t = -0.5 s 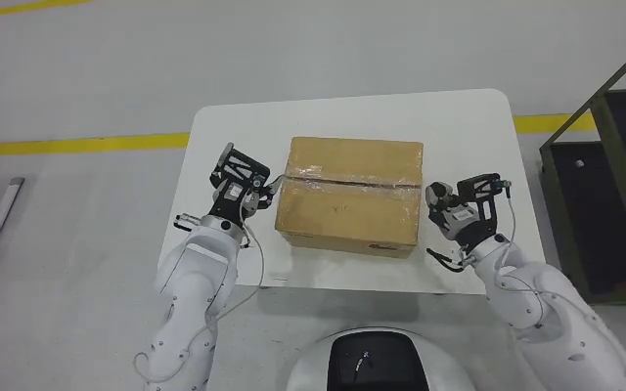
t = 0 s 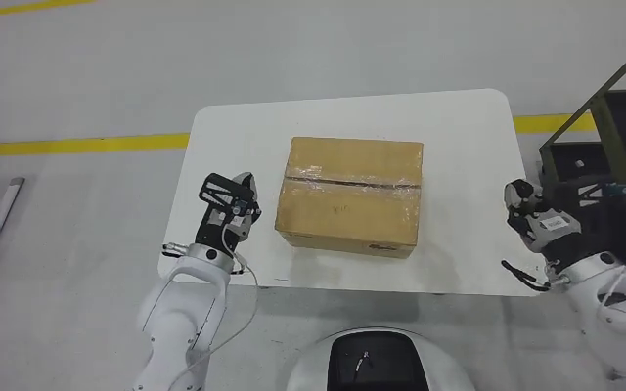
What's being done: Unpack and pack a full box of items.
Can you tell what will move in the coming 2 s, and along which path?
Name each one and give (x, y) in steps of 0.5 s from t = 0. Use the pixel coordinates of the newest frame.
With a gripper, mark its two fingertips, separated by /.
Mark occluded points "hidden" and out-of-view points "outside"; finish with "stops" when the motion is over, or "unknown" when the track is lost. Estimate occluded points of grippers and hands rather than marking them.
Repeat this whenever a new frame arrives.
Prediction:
robot's left gripper: (249, 174)/(254, 176) (238, 187)/(239, 187) (240, 189)/(241, 189) (218, 209)/(228, 210) (184, 210)/(256, 223)
robot's right gripper: (505, 185)/(506, 185) (519, 217)/(520, 217) (522, 218)/(523, 218) (541, 242)/(560, 239) (515, 257)/(598, 244)

